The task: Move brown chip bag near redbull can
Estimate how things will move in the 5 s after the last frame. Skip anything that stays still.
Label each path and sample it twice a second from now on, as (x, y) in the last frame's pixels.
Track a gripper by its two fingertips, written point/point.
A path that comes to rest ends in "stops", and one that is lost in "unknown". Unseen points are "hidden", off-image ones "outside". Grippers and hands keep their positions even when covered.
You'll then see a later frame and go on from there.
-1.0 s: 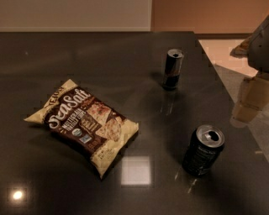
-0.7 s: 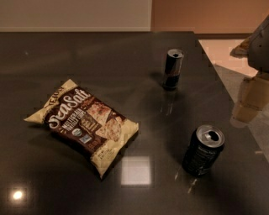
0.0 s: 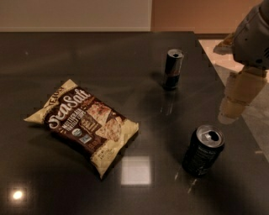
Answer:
brown Sea Salt chip bag: (85, 123) (85, 123) (85, 123) (85, 123) (85, 123) (85, 123) (84, 124) (82, 125) (85, 123) (103, 111) (122, 100)
robot gripper: (225, 121)/(215, 50) (197, 128)/(187, 58) (168, 135)/(161, 68) (146, 140)/(142, 77) (127, 145)/(126, 86) (115, 153)/(114, 97) (110, 151)/(109, 109) (107, 144)/(107, 122) (109, 134)/(111, 125) (124, 121)/(125, 111) (140, 107)/(140, 98)

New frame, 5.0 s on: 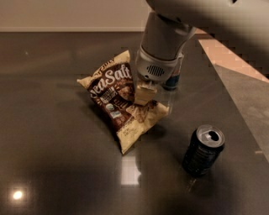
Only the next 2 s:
brown Sea Salt chip bag: (122, 100) (134, 92) (143, 86) (149, 84) (154, 86)
robot gripper: (140, 107)/(140, 98) (151, 100)/(151, 91) (159, 94)/(159, 85) (164, 93)/(164, 82) (168, 96)/(169, 79)

